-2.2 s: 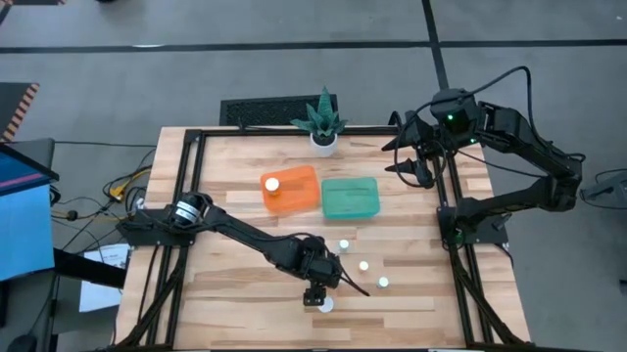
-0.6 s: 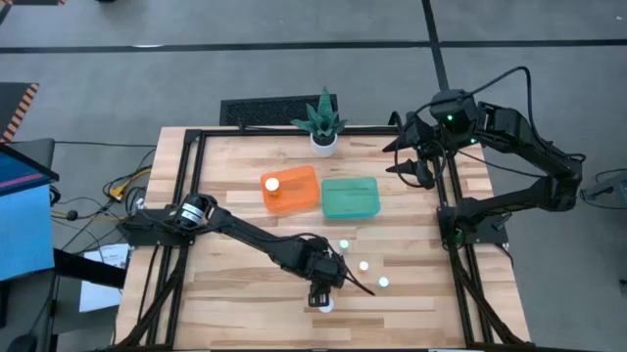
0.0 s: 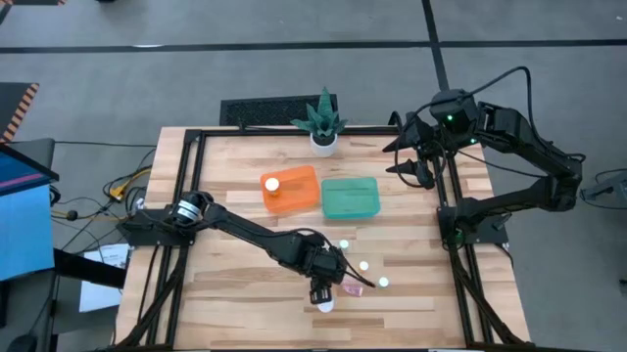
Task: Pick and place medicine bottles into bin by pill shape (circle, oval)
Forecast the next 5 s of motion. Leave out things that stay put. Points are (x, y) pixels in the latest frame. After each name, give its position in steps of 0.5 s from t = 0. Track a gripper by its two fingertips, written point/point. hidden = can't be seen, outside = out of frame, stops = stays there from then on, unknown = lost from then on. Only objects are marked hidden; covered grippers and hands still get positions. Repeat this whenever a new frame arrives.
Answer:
robot's left gripper: (326, 265)/(328, 278) (316, 227)/(321, 239) (299, 166)/(308, 174) (290, 150)/(299, 156) (296, 167)/(305, 174) (296, 176)/(305, 183) (296, 178)/(305, 184) (297, 176)/(306, 183) stops
robot's right gripper: (385, 171)/(383, 152) (394, 175)/(391, 155) (397, 173)/(394, 153) (397, 159)/(397, 141) stops

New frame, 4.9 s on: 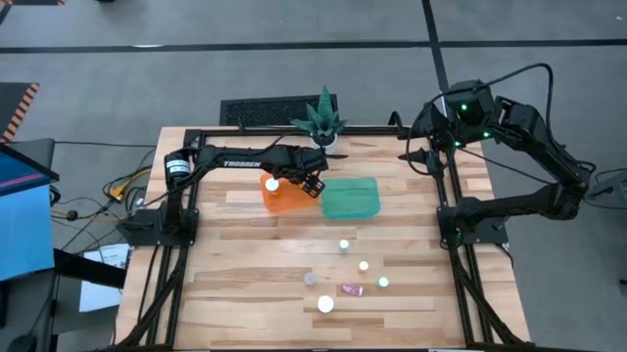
robot's left gripper: (298, 172)/(310, 182) (296, 171)/(310, 184) (296, 168)/(310, 182) (302, 170)/(315, 187) (302, 252)/(303, 277) (338, 283)/(337, 308) (332, 291)/(330, 316) (327, 293)/(325, 317) (327, 293)/(325, 313) (327, 294)/(325, 309) (331, 290)/(331, 306)

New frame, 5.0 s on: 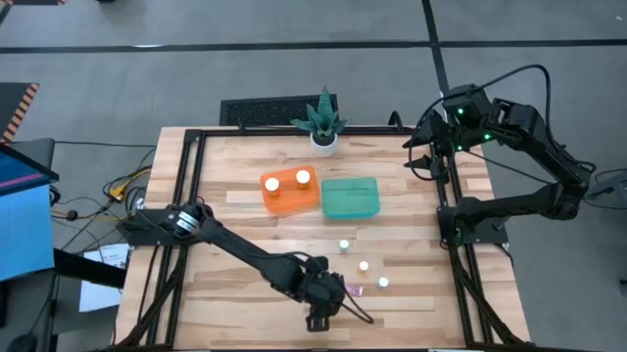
robot's left gripper: (331, 290)/(331, 306) (315, 235)/(320, 251) (283, 181)/(291, 195) (287, 181)/(295, 193) (275, 188)/(284, 198) (272, 191)/(281, 202) (273, 190)/(282, 200) (274, 188)/(283, 198) (277, 195)/(286, 204) (279, 195)/(288, 206) (279, 194)/(291, 208)

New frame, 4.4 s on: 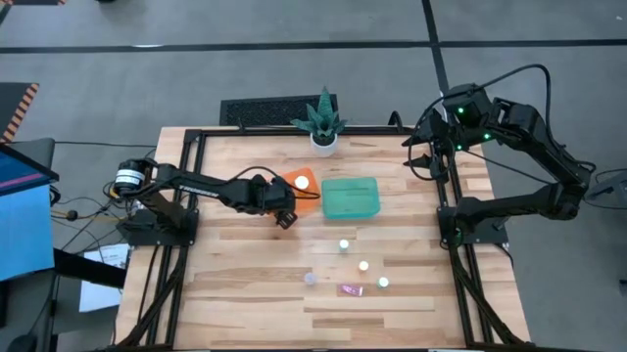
clear plastic bottle: (311, 279) (311, 279) (311, 279) hidden hidden hidden hidden hidden (298, 194) (305, 179) (312, 171)
robot's left gripper: (278, 196)/(287, 205) (278, 196)/(289, 209) (286, 190)/(298, 205) (303, 226)/(311, 246) (315, 263)/(322, 284) (309, 270)/(314, 289) (311, 271)/(315, 284) (312, 271)/(316, 280) (305, 214)/(314, 222) (297, 172)/(305, 182) (302, 165)/(308, 179)
robot's right gripper: (402, 165)/(402, 146) (402, 165)/(402, 146) (403, 165)/(402, 146) (403, 165)/(402, 146) (403, 165)/(402, 146) (403, 165)/(402, 146) (403, 165)/(402, 146) (403, 165)/(402, 146) (398, 169)/(392, 151) (386, 185)/(369, 163) (356, 178)/(341, 155)

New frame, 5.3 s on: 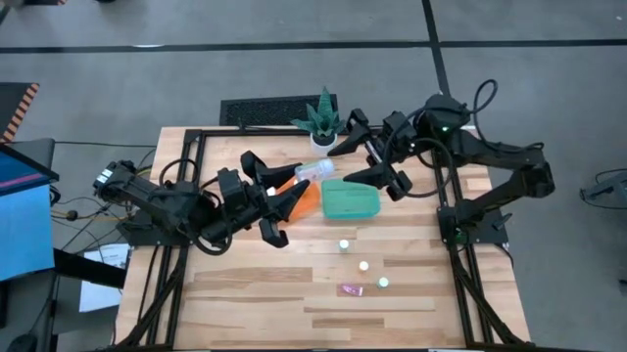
clear plastic bottle: (315, 171) (316, 173) (319, 170) (319, 168) (324, 178) (329, 187) (334, 195) (338, 201) stops
robot's left gripper: (303, 167)/(309, 181) (305, 169)/(311, 184) (309, 165)/(315, 179) (309, 165)/(314, 179) (309, 171)/(317, 186) (296, 185)/(309, 203) (316, 190)/(323, 207) (327, 194)/(330, 210) (336, 203)/(337, 218) (334, 208)/(336, 221) (334, 210)/(335, 219)
robot's right gripper: (345, 177)/(330, 153) (334, 177)/(319, 154) (338, 180)/(321, 158) (334, 175)/(325, 163) (332, 177)/(323, 166) (338, 183)/(331, 172) (343, 201)/(337, 190) (345, 205)/(339, 195) (340, 208)/(334, 198) stops

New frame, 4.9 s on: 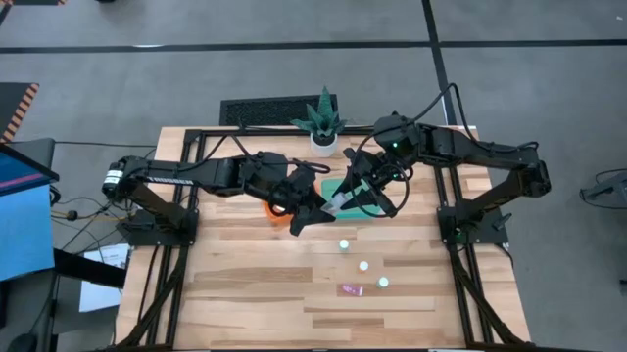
clear plastic bottle: (334, 204) (336, 201) (338, 191) (337, 152) (338, 153) (340, 155) (339, 155) (340, 155) (339, 157) (340, 164) (342, 188)
robot's left gripper: (334, 210)/(335, 219) (335, 208)/(336, 217) (342, 196)/(343, 205) (344, 150)/(346, 164) (345, 152)/(347, 167) (345, 152)/(348, 167) (346, 153)/(348, 168) (346, 153)/(348, 167) (346, 158)/(349, 173) (332, 187)/(335, 206) (308, 170)/(310, 188)
robot's right gripper: (340, 209)/(334, 198) (341, 209)/(334, 197) (363, 176)/(354, 156) (397, 147)/(388, 127) (350, 154)/(343, 134) (355, 162)/(344, 140) (344, 168)/(335, 147) (343, 163)/(337, 151) (341, 164)/(336, 153) (345, 170)/(340, 158) (345, 198)/(340, 187)

